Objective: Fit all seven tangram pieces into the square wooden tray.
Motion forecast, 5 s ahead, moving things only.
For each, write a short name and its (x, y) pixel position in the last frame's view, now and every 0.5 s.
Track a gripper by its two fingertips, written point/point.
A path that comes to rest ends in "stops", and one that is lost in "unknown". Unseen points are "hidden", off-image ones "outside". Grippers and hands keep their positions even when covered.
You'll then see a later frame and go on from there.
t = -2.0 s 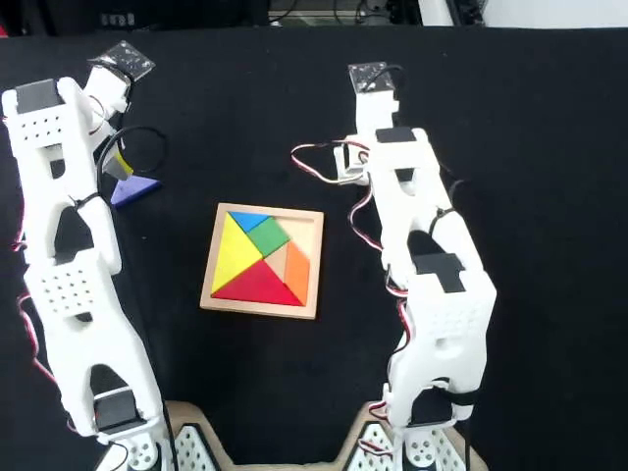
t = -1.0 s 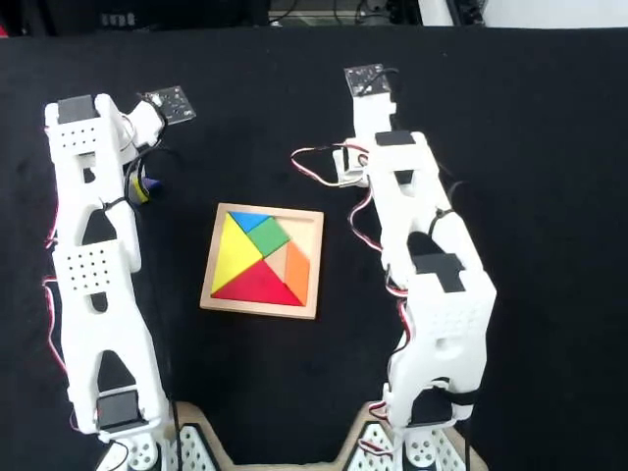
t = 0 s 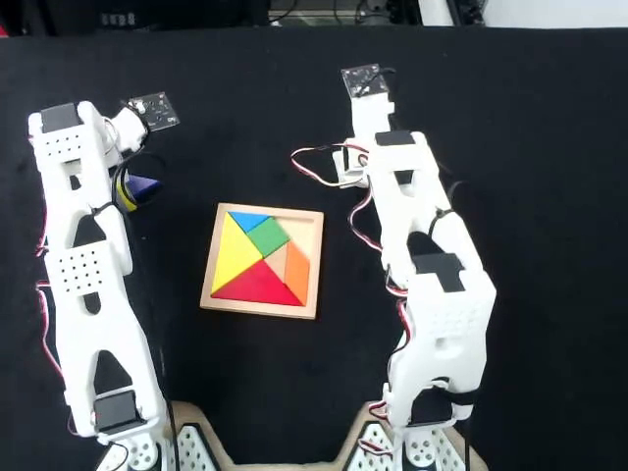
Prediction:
purple triangle piece: (134, 186) (137, 179) (140, 175) (143, 176) (145, 180) (155, 203) (164, 220) (172, 234) stops
left gripper: (110, 184)/(132, 209) (118, 183)/(132, 197) (124, 177)/(133, 183) (128, 164)/(137, 165) (131, 158)/(143, 154) (143, 184)/(154, 177) (150, 193)/(161, 182) (142, 205)/(153, 192) (91, 243)/(99, 232) (84, 325)/(90, 314) (54, 380)/(61, 370)
right gripper: (373, 193)/(384, 191) (373, 193)/(384, 191) (373, 193)/(384, 191) (373, 193)/(384, 191) (373, 193)/(384, 191) (373, 193)/(384, 191) (373, 194)/(384, 192) (373, 196)/(383, 194) (363, 203)/(374, 201) (309, 214)/(320, 209) (228, 222)/(241, 214)

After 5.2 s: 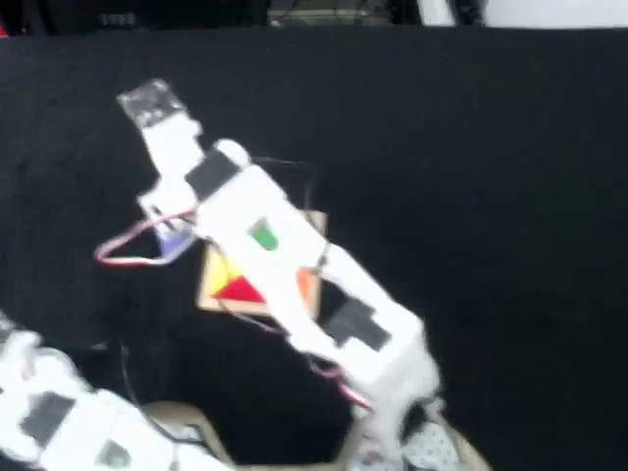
right gripper: (197, 223)/(211, 215) (178, 232)/(199, 223) (182, 240)/(206, 229) (181, 247)/(211, 234) (182, 250)/(212, 236) (183, 248)/(210, 235) (184, 246)/(209, 235) (185, 246)/(208, 234) stops

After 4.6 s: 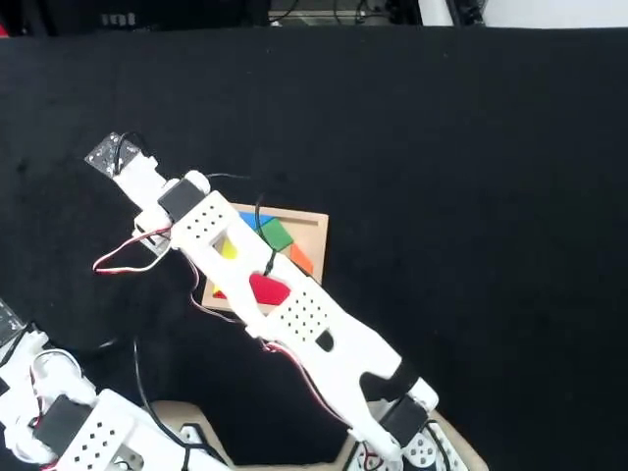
right gripper: (188, 248)/(206, 230) (188, 250)/(207, 231) (188, 251)/(207, 232) (188, 252)/(208, 234) (188, 252)/(208, 234) (188, 247)/(206, 227) (191, 238)/(206, 218) (196, 240)/(211, 219) (198, 252)/(216, 231) (192, 275)/(210, 253) (187, 278)/(207, 252)

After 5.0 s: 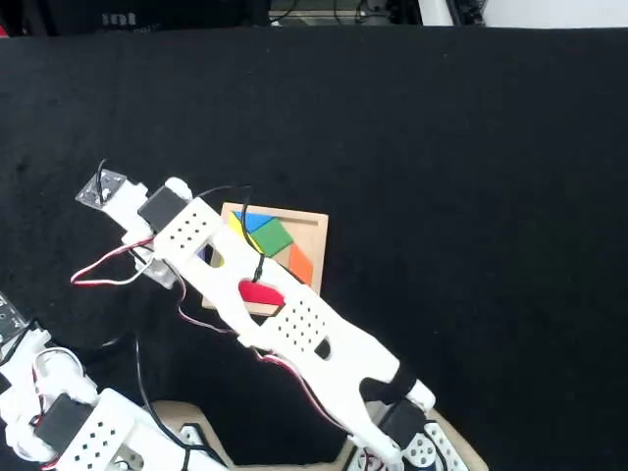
purple triangle piece: (191, 258) hidden hidden hidden (199, 259) (200, 259) hidden hidden hidden (293, 207) (309, 228)
right gripper: (187, 278)/(207, 252) (190, 275)/(209, 250) (196, 271)/(214, 247) (193, 266)/(213, 242) (194, 266)/(216, 242) (198, 268)/(223, 247) (201, 267)/(223, 248) (216, 258)/(236, 240) (250, 238)/(270, 221) (284, 219)/(303, 203) (305, 235)/(326, 220)

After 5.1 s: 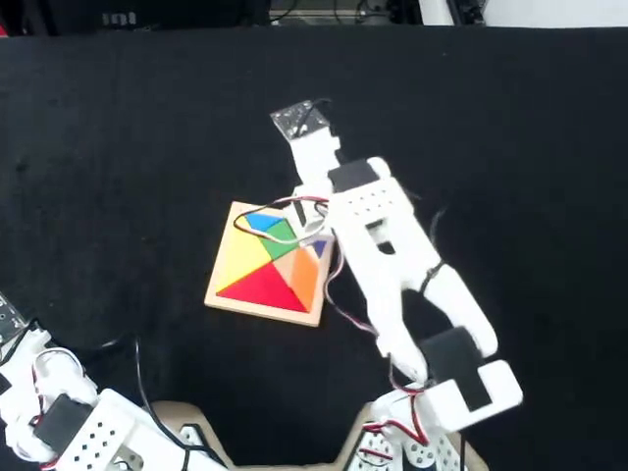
purple triangle piece: (313, 234) (316, 231) (313, 236) (314, 235) (316, 234) (317, 242) (316, 248) (313, 244) (308, 237) stops
right gripper: (309, 239)/(330, 226) (309, 236)/(330, 225) (306, 241)/(327, 228) (305, 240)/(330, 226) (330, 227)/(348, 219) (333, 227)/(344, 223) (332, 240)/(342, 236) (335, 247)/(344, 243) (330, 248)/(339, 244) (323, 254)/(333, 249) (324, 252)/(334, 247)

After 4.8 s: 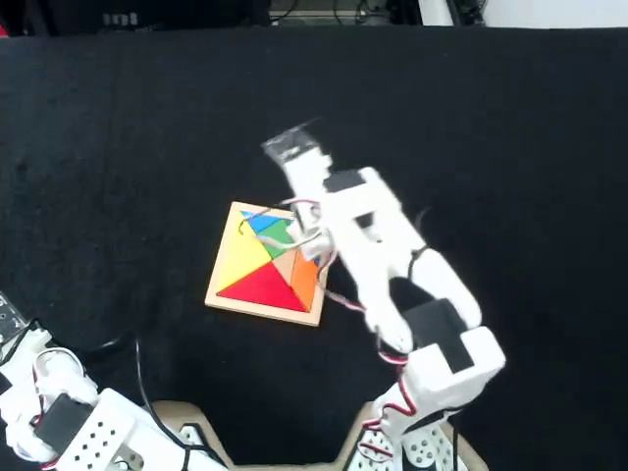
purple triangle piece: (308, 237) (305, 236) (295, 233) (282, 229) stops
square wooden tray: (271, 264) (268, 264) (262, 264) (255, 264) stops
left gripper: (49, 391)/(56, 381) (49, 391)/(56, 381) (49, 390)/(56, 380) (65, 358)/(72, 349) (112, 216)/(120, 214) (73, 168)/(82, 167) (110, 201)/(118, 200) (140, 235)/(156, 232) (152, 280)/(171, 278) (167, 306)/(188, 308) (170, 310)/(192, 312)
right gripper: (319, 257)/(329, 252) (332, 244)/(341, 240) (342, 235)/(352, 231) (366, 221)/(376, 218) (428, 182)/(439, 180) (412, 160)/(423, 159) (411, 178)/(421, 177) (405, 205)/(418, 202) (392, 264)/(410, 261) (390, 313)/(409, 311) (388, 334)/(405, 332)

